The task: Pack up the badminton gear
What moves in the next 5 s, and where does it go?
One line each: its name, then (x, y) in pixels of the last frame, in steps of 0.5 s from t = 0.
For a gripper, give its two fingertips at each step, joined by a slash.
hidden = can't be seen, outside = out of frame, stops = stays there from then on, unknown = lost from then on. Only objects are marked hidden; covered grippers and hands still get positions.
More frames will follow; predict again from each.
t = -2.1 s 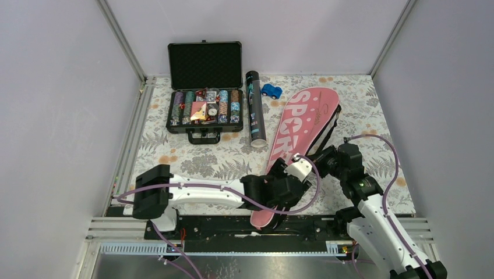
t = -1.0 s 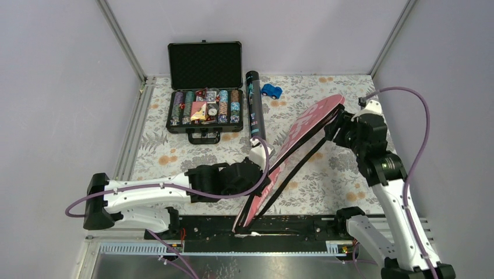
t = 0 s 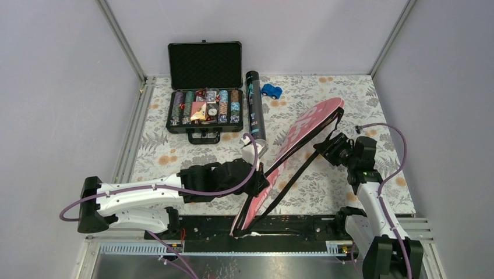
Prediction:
robot's right gripper: (315, 145)/(319, 149) (316, 138)/(316, 138) (305, 126)/(306, 128) (296, 131)/(307, 140) (312, 121)/(326, 121) (333, 133)/(342, 132) (337, 132)/(350, 129) (336, 128)/(346, 125) (340, 126)/(342, 125) (336, 124)/(336, 124) (318, 129)/(318, 129)

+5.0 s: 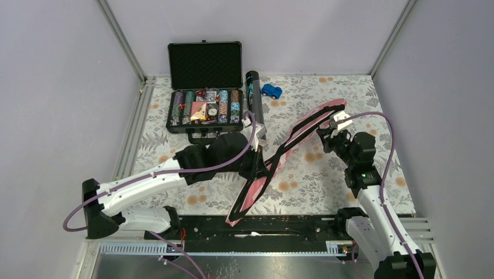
pink racket bag: (288, 150) (300, 142) (311, 136) (314, 134) (315, 132) (316, 131) (317, 128) (321, 124) (328, 115) (335, 115) (340, 115)
robot's left gripper: (268, 173)/(269, 173) (278, 168)/(279, 168) (289, 159)/(297, 163) (259, 152)/(270, 169) (265, 191)/(273, 213) (269, 187)/(278, 210) (276, 190)/(279, 198) (277, 179)/(280, 184) (281, 165)/(284, 169) (288, 156)/(291, 159) (295, 152)/(298, 155)
robot's right gripper: (317, 130)/(317, 130) (313, 138)/(313, 138) (307, 148)/(307, 148) (312, 151)/(312, 151) (315, 140)/(315, 140) (316, 133)/(316, 133) (319, 128)/(319, 128) (314, 136)/(314, 136) (308, 146)/(308, 146) (310, 151)/(310, 151) (310, 154)/(310, 154)

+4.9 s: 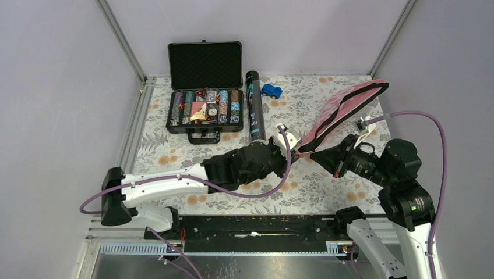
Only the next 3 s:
pink racket bag: (340, 115) (342, 112) (338, 115) (335, 123) (337, 131) stops
robot's left gripper: (295, 152)/(298, 155) (295, 152)/(298, 155) (281, 159)/(283, 161) (274, 169)/(277, 172) (266, 162)/(286, 176) (231, 140)/(252, 152) (198, 139)/(217, 151)
robot's right gripper: (310, 154)/(310, 154) (301, 158)/(301, 158) (299, 166)/(316, 162) (315, 175)/(334, 173) (322, 173)/(343, 176) (333, 164)/(354, 170) (340, 154)/(361, 158)

